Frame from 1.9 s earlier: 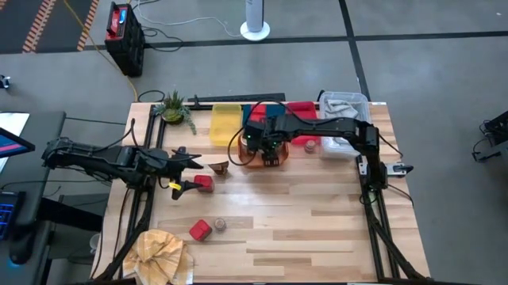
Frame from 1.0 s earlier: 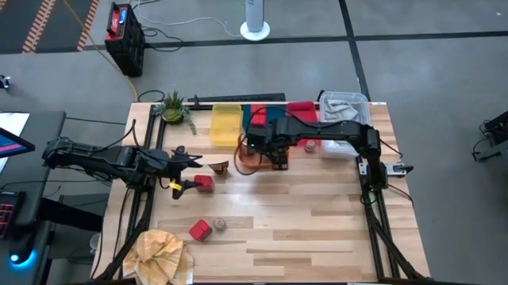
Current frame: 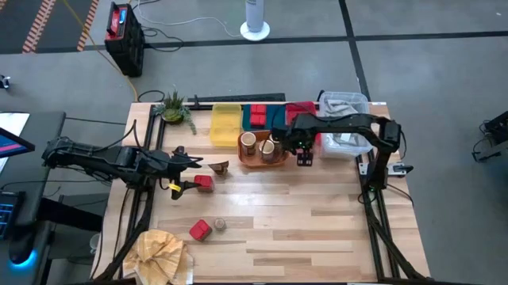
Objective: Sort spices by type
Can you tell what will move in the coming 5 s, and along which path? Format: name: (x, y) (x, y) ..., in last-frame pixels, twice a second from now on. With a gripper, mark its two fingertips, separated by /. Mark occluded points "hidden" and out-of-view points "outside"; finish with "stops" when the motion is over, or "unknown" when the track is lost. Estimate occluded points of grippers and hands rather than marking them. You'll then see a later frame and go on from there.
robot's left gripper: (201, 168)/(202, 184) (201, 168)/(201, 184) (201, 168)/(201, 185) (201, 168)/(201, 184) (201, 168)/(201, 185) (201, 168)/(201, 185) (201, 168)/(201, 185) (203, 167)/(203, 184) (207, 162)/(209, 178) (205, 155)/(209, 171) (205, 155)/(208, 171)
robot's right gripper: (307, 155)/(308, 139) (313, 156)/(312, 140) (309, 163)/(308, 148) (300, 168)/(300, 152) (301, 160)/(302, 145) (304, 164)/(305, 151) (299, 169)/(299, 162) (273, 181)/(273, 172) (248, 165)/(248, 156) (254, 129)/(254, 120) (289, 106)/(294, 99)

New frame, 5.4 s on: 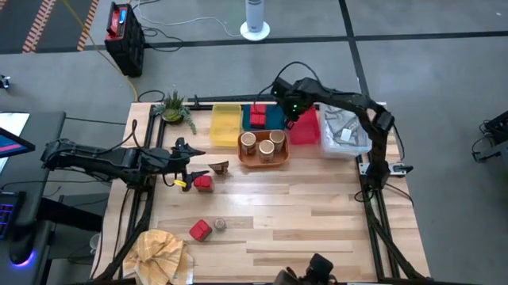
robot's left gripper: (206, 154)/(209, 171) (206, 154)/(209, 171) (206, 154)/(209, 171) (208, 168)/(206, 186) (206, 166)/(206, 183) (197, 161)/(199, 177) stops
robot's right gripper: (293, 117)/(297, 110) (296, 119)/(300, 112) (296, 121)/(301, 112) (283, 129)/(288, 117) (238, 196)/(239, 182) (221, 227)/(219, 213) (215, 235)/(210, 217) (219, 235)/(213, 215) (220, 228)/(217, 214) (226, 221)/(225, 214) (227, 223)/(223, 206)

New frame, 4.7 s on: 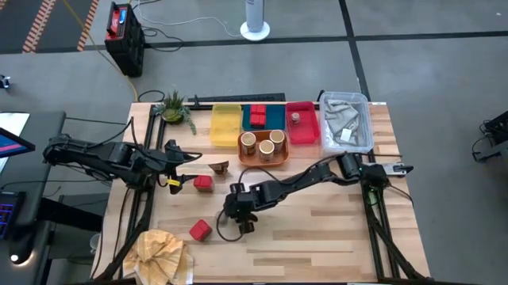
robot's left gripper: (195, 159)/(197, 176) (195, 159)/(198, 176) (195, 160)/(198, 176) (195, 160)/(198, 176) (198, 164)/(201, 180) (201, 170)/(203, 186) stops
robot's right gripper: (231, 219)/(230, 210) (220, 226)/(216, 207) (217, 225)/(213, 208) (222, 217)/(220, 207) (248, 205)/(247, 194) (268, 197)/(271, 186) (277, 199)/(281, 186) (283, 201)/(285, 187) (285, 205)/(284, 191) (288, 203)/(286, 190) (296, 194)/(294, 184)

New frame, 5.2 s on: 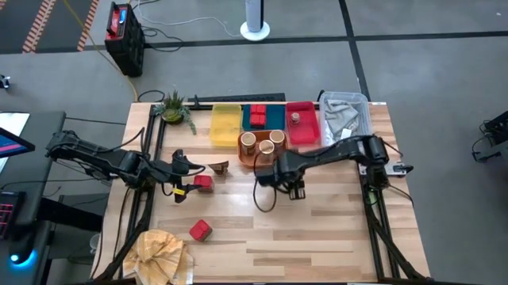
robot's right gripper: (299, 180)/(298, 169) (296, 142)/(296, 132) (302, 131)/(303, 122) (301, 135)/(303, 123) (297, 131)/(301, 118) (295, 135)/(301, 124) (296, 135)/(300, 127) (298, 133)/(300, 127) (299, 135)/(301, 130) (290, 135)/(299, 125) (294, 139)/(303, 130)

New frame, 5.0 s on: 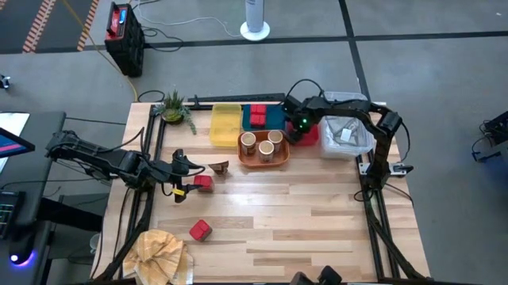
robot's left gripper: (201, 169)/(203, 185) (201, 169)/(203, 185) (201, 169)/(203, 185) (202, 169)/(204, 185) (212, 171)/(212, 188) (230, 168)/(231, 186) (235, 165)/(238, 183) (237, 169)/(238, 185) (240, 166)/(241, 182) (241, 171)/(241, 185) (241, 173)/(241, 185)
robot's right gripper: (294, 139)/(303, 130) (298, 139)/(303, 133) (297, 136)/(303, 130) (292, 129)/(297, 122) (260, 155)/(264, 145) (247, 173)/(251, 163) (240, 176)/(244, 166) (236, 177)/(240, 166) (236, 179)/(240, 168) (236, 180)/(239, 169) (236, 183)/(240, 170)

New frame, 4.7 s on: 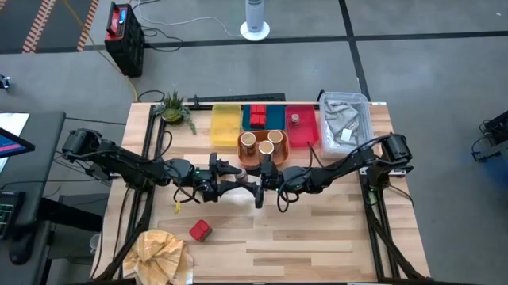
small pink spice shaker with silver lid: (241, 176) (242, 177) (241, 180) (239, 184) (239, 185) (238, 186) hidden hidden hidden hidden hidden
robot's left gripper: (241, 173)/(241, 185) (241, 174)/(241, 185) (240, 182)/(236, 191) (239, 185)/(235, 194) (238, 186)/(233, 194) (238, 187)/(233, 195) (238, 187)/(233, 196) (238, 184)/(233, 194) (238, 180)/(233, 192) (235, 180)/(232, 192) (233, 178)/(232, 195)
robot's right gripper: (236, 181)/(239, 170) (236, 184)/(240, 170) (241, 187)/(245, 173) (239, 191)/(242, 177) (231, 192)/(235, 178) (232, 194)/(235, 181) (231, 193)/(234, 181) (231, 192)/(233, 182) (231, 190)/(233, 180) (246, 184)/(249, 174) (281, 141)/(288, 132)

